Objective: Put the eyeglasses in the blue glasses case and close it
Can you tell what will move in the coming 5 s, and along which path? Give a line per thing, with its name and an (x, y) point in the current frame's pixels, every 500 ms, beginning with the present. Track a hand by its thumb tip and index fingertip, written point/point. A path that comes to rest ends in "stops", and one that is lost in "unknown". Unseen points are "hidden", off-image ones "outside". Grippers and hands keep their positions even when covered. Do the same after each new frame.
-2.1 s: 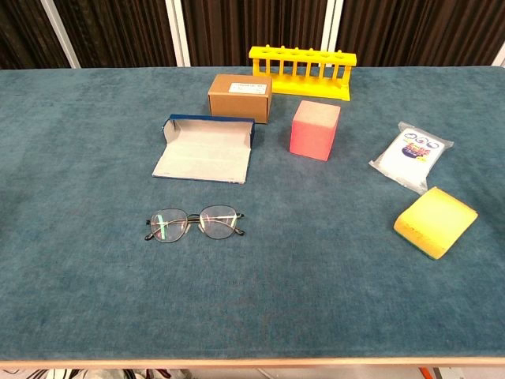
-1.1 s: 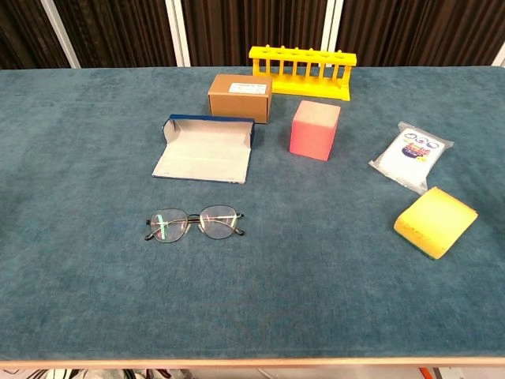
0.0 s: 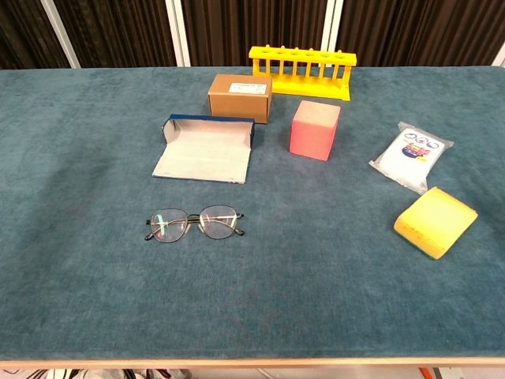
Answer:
five-fingered robot hand: outside (65, 120)/(91, 104) (130, 159)/(145, 148) (157, 191)/(168, 181) (172, 210)/(184, 194) (181, 224)/(192, 205) (193, 224)/(200, 210) (192, 222)/(194, 214) (192, 221)/(192, 214) (192, 219)/(192, 212) (192, 216)/(192, 212)

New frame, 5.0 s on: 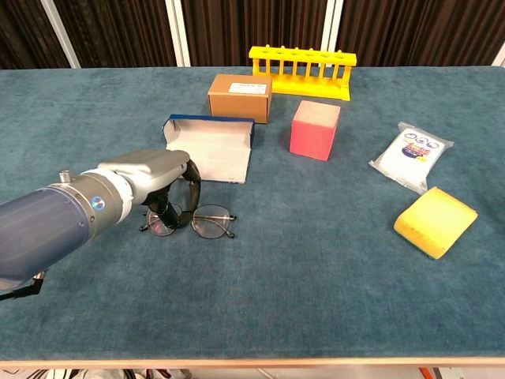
thin-framed eyeglasses: (188, 221) (186, 218) (184, 214) (178, 199) (181, 155) (186, 144) (201, 141) stops
five-fingered robot hand: (192, 216)/(192, 212) (189, 212)/(189, 209) (184, 209)/(184, 206) (178, 193)/(179, 190) (181, 149)/(182, 145) (187, 141)/(188, 137) (201, 140)/(202, 135) (202, 140)/(203, 135) (204, 142)/(206, 137) stops

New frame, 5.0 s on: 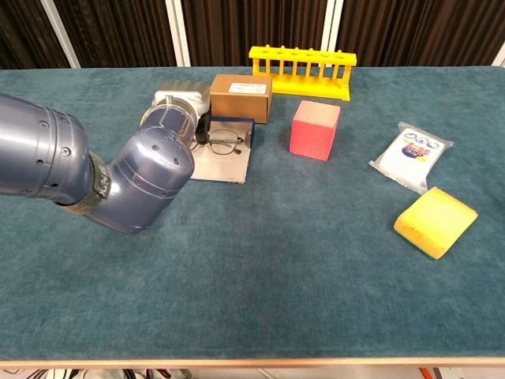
five-fingered robot hand: (206, 140)/(208, 133) (208, 133)/(211, 120) (199, 122)/(207, 103) (188, 135)/(203, 102) (182, 159)/(198, 125) (187, 164)/(201, 131) (189, 167)/(202, 133) (189, 170)/(203, 134) (189, 168)/(203, 133) (190, 163)/(202, 133) (189, 155)/(201, 130)

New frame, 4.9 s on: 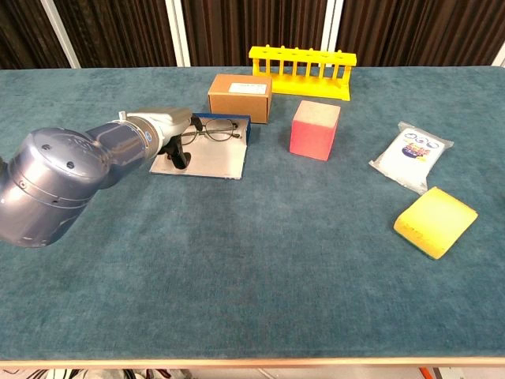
five-fingered robot hand: (189, 156)/(200, 130) (192, 154)/(204, 128) (191, 156)/(207, 123) (177, 172)/(194, 131) (178, 180)/(198, 138) (186, 183)/(208, 142) (189, 180)/(210, 140) (189, 179)/(211, 138) (192, 178)/(213, 139) (193, 176)/(211, 141) (193, 168)/(211, 139)

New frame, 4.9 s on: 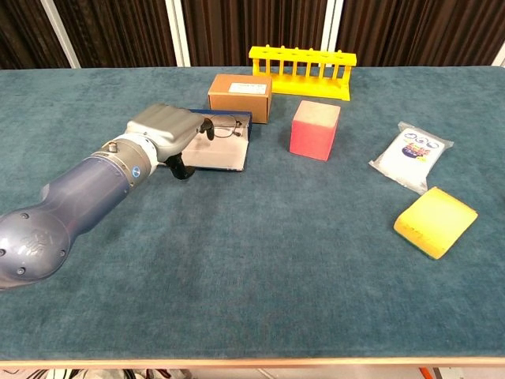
thin-framed eyeglasses: (205, 126) (207, 123) (207, 122) (208, 122) (207, 122) (199, 129) (174, 143) hidden hidden hidden hidden
blue glasses case: (204, 140) (206, 131) (208, 128) (208, 127) (207, 128) (196, 134) (171, 148) (175, 150) (178, 148) (177, 143) (177, 143)
five-fingered robot hand: (193, 171)/(211, 140) (194, 159)/(210, 135) (197, 148)/(207, 133) (195, 144)/(200, 136) (191, 142)/(195, 135) (173, 142)/(177, 136) (144, 141)/(148, 135) (157, 140)/(161, 133) (164, 133)/(168, 128) (166, 125)/(168, 119) (168, 124)/(171, 118)

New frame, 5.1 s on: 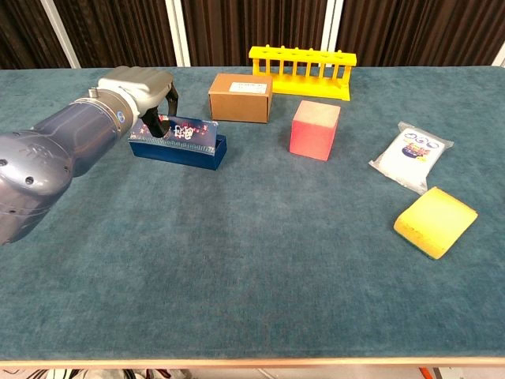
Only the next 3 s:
five-fingered robot hand: (168, 125)/(171, 118) (170, 122)/(173, 115) (169, 122)/(174, 110) (164, 115)/(174, 87) (155, 101)/(170, 51) outside outside

